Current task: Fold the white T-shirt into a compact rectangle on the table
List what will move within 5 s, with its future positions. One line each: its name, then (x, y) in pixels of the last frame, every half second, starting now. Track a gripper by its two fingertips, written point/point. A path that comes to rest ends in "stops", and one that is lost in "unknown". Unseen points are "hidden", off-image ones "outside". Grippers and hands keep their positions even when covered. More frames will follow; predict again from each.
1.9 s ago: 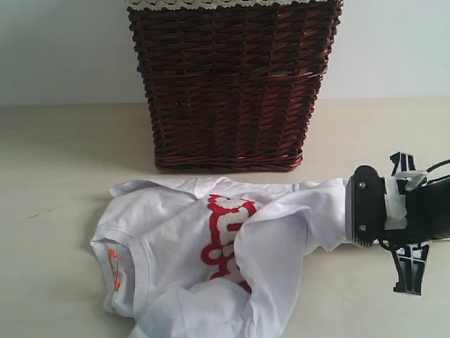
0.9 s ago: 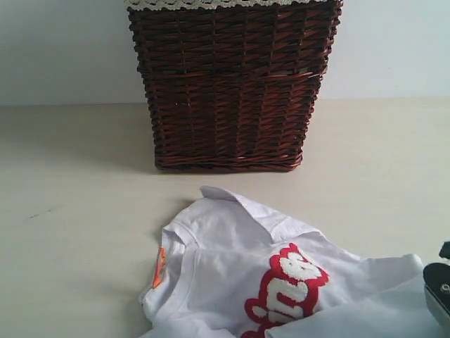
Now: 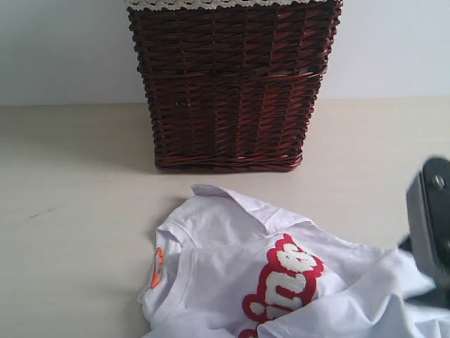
white T-shirt with red lettering: (278, 278) (281, 276) (287, 272) (293, 273) (294, 273) (294, 273) (295, 273) (295, 273) (295, 273) (295, 273) (291, 268)
robot's right gripper: (407, 305)/(402, 255) outside (413, 306)/(414, 304) outside outside outside outside outside (359, 220)/(359, 220) (361, 266)/(361, 266) (304, 222)/(304, 222)

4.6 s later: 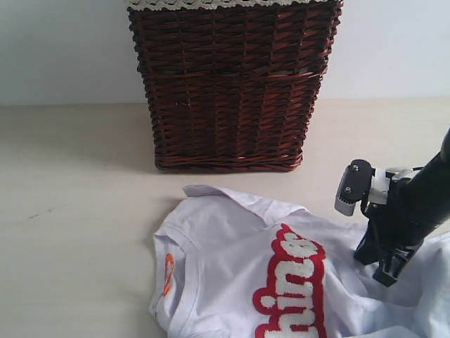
white T-shirt with red lettering: (295, 273) (290, 267) (285, 261) (281, 256) stops
robot's right gripper: (358, 263)/(358, 263) (289, 208)/(290, 208) (280, 187)/(280, 187) (444, 230)/outside outside outside outside outside outside outside outside

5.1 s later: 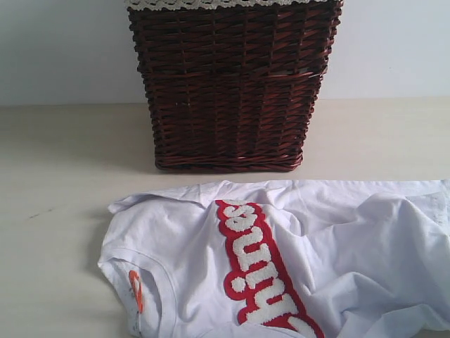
robot's right gripper: outside outside (439, 260)/outside (428, 262)/outside (438, 264)/(440, 264) outside (436, 260)/(437, 260) outside outside outside outside

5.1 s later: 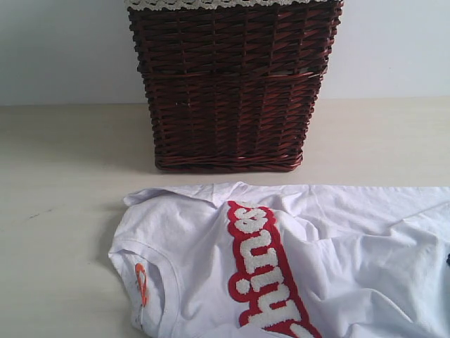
white T-shirt with red lettering: (290, 261) (290, 261) (290, 261) (292, 260) (294, 259) (296, 258) (297, 257) stops
robot's right gripper: (448, 267)/(448, 266) outside outside outside outside outside outside outside stops

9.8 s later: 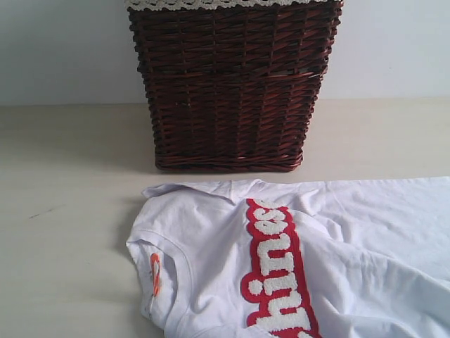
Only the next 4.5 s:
robot's left gripper: outside outside outside outside outside outside outside (81, 239)/(81, 239) (175, 246)/(178, 275) (173, 261)/(176, 290)

